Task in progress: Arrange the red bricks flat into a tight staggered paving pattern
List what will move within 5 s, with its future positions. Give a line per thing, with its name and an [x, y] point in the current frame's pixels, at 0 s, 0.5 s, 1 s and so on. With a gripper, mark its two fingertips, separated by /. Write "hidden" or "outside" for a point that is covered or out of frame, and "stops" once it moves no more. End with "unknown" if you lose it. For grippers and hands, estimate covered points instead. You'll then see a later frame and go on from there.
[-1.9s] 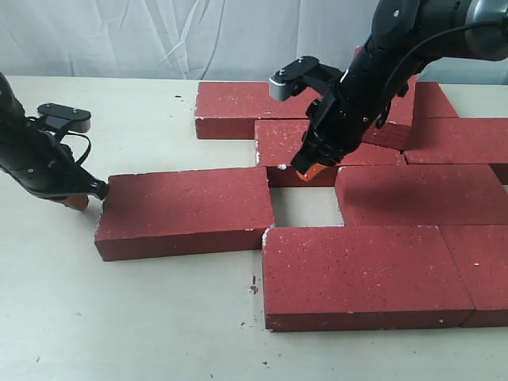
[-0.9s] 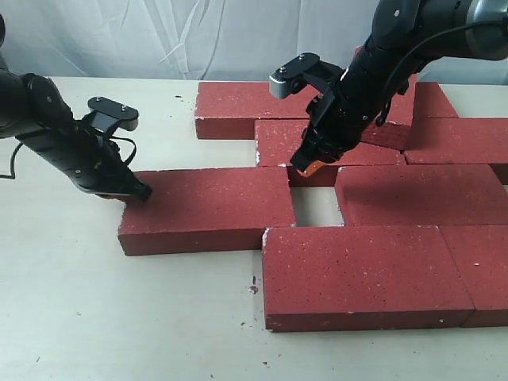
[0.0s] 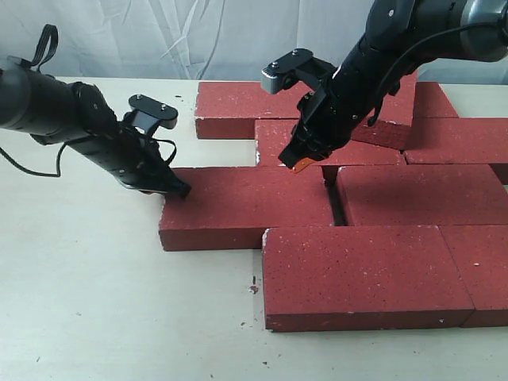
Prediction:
red brick: [248, 207] [264, 206] [266, 206] [264, 206] [262, 206] [263, 206] [265, 206] [260, 206] stops
robot's left gripper: [169, 190]/[170, 190] [183, 189]/[184, 189] [189, 189]/[189, 189] [186, 188]/[186, 188] [174, 186]/[174, 187] [179, 191]/[179, 191] [184, 191]/[184, 191] [172, 189]/[173, 189] [159, 171]/[159, 172] [217, 90]/[218, 90] [331, 71]/[332, 71]
robot's right gripper: [289, 167]/[289, 167] [289, 167]/[289, 167] [289, 167]/[289, 167] [289, 166]/[289, 166] [289, 166]/[289, 166] [290, 164]/[290, 164] [289, 162]/[290, 162] [289, 162]/[290, 162] [292, 148]/[292, 148] [373, 42]/[373, 42] [463, 96]/[463, 96]

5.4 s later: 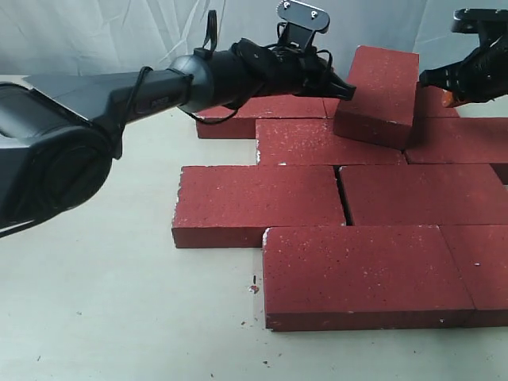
red brick: [378, 97] [382, 89] [386, 80] [384, 70] [358, 51] [283, 59] [188, 98] [116, 147] [111, 185] [111, 191] [111, 190]
robot's left gripper: [335, 71]/[336, 71] [333, 82]/[333, 82] [350, 91]/[350, 91] [355, 64]/[356, 64] [329, 38]/[330, 38] [248, 32]/[249, 32] [138, 75]/[138, 75] [37, 111]/[37, 111] [4, 139]/[4, 139] [33, 203]/[33, 203] [72, 256]/[72, 256]
robot's right gripper: [443, 106]/[444, 106] [419, 123]/[419, 123] [416, 124]/[416, 124] [417, 88]/[417, 88] [392, 82]/[392, 82] [320, 89]/[320, 89] [227, 123]/[227, 123] [141, 183]/[141, 183] [132, 177]/[132, 177] [168, 132]/[168, 132] [161, 119]/[161, 119]

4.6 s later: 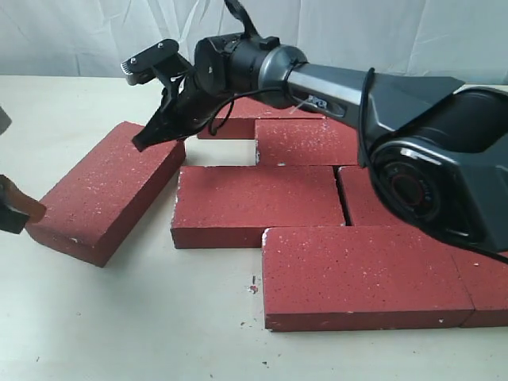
red brick: [111, 190] [111, 190] [110, 185] [107, 169] [106, 155] [116, 153] [130, 151] [141, 153] stops
robot's left gripper: [40, 211]/[40, 211] [73, 257]/[73, 257] [66, 248]/[66, 248] [32, 198]/[33, 198] [24, 179]/[25, 179] [33, 174]/[34, 174] [51, 164]/[51, 165] [54, 164]/[54, 164] [50, 161]/[50, 161] [47, 146]/[47, 146] [8, 145]/[8, 145]
robot's right gripper: [166, 134]/[166, 134] [161, 119]/[161, 119] [175, 132]/[175, 132] [182, 136]/[182, 136] [183, 152]/[183, 152] [186, 155]/[186, 155] [204, 156]/[204, 156] [231, 147]/[231, 147] [253, 120]/[253, 120] [322, 149]/[322, 149] [338, 138]/[338, 138]

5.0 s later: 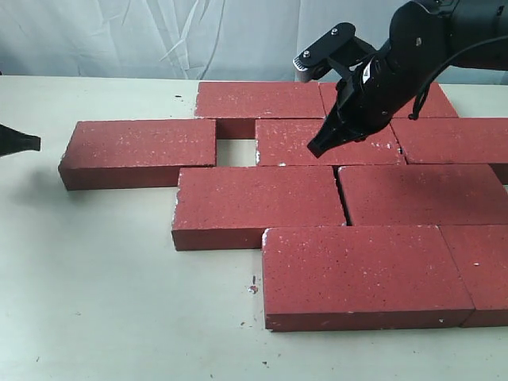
red brick: [141, 153] [141, 153] [141, 153] [148, 153] [158, 152] [175, 152] [182, 152] stops
robot's left gripper: [7, 146]/[7, 146] [84, 155]/[84, 155] outside [51, 155]/[51, 155] [88, 157]/[88, 157] [105, 154]/[105, 154] [113, 152]/[113, 153] [103, 152]/[103, 152] [79, 133]/[80, 133] [121, 75]/[121, 75] [1, 104]/[2, 104]
robot's right gripper: [338, 138]/[338, 138] [335, 132]/[335, 132] [331, 127]/[331, 127] [367, 117]/[367, 117] [372, 114]/[372, 114] [371, 113]/[371, 113] [369, 110]/[369, 110] [369, 110]/[369, 110] [317, 121]/[317, 121] [307, 115]/[307, 115] [458, 99]/[458, 99]

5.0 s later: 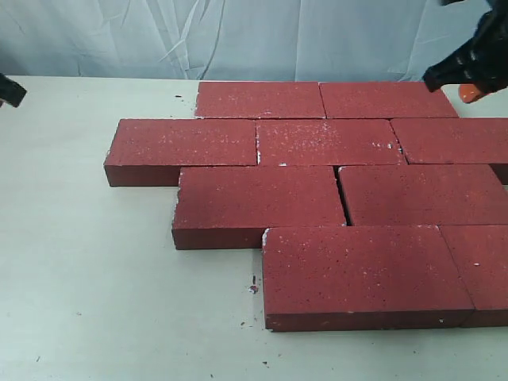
robot's left gripper: [1, 104]/[2, 104] outside outside outside outside outside outside outside outside stops
robot's right gripper: [458, 99]/[458, 99] outside outside outside stops

